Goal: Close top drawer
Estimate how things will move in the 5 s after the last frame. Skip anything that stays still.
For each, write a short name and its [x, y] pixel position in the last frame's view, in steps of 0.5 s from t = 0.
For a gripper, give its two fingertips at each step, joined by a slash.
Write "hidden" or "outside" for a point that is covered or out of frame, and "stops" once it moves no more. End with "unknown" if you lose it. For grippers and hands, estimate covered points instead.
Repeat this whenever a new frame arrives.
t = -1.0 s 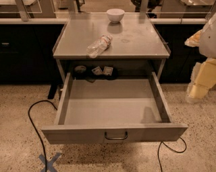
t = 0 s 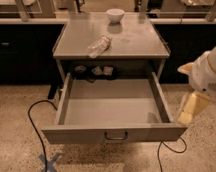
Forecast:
gray drawer with metal handle: [113, 105] [113, 105] [113, 105] [113, 105] [113, 105] [113, 105] [113, 105] [113, 105] [113, 105] [113, 100] [113, 97]
robot gripper with yellow fingers: [178, 70]/[180, 125] [172, 77]/[171, 132] [168, 86]/[165, 139] [158, 98]/[154, 151] [147, 111]/[145, 163] [139, 119]/[139, 167] [130, 127]/[134, 171] [131, 129]/[134, 171] [131, 131]/[134, 171] [129, 126]/[131, 170] [127, 124]/[129, 167]

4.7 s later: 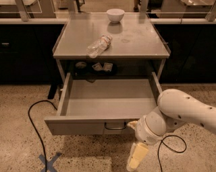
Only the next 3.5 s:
gray drawer with metal handle: [113, 98] [113, 97] [112, 93] [112, 85] [112, 78] [112, 72] [112, 70] [111, 67]
robot gripper with yellow fingers: [128, 125]/[130, 169] [127, 123]/[129, 166] [126, 117]/[127, 156] [128, 107]/[129, 141] [130, 98]/[130, 128] [132, 88]/[131, 116] [132, 86]/[131, 113] [132, 83]/[131, 108]

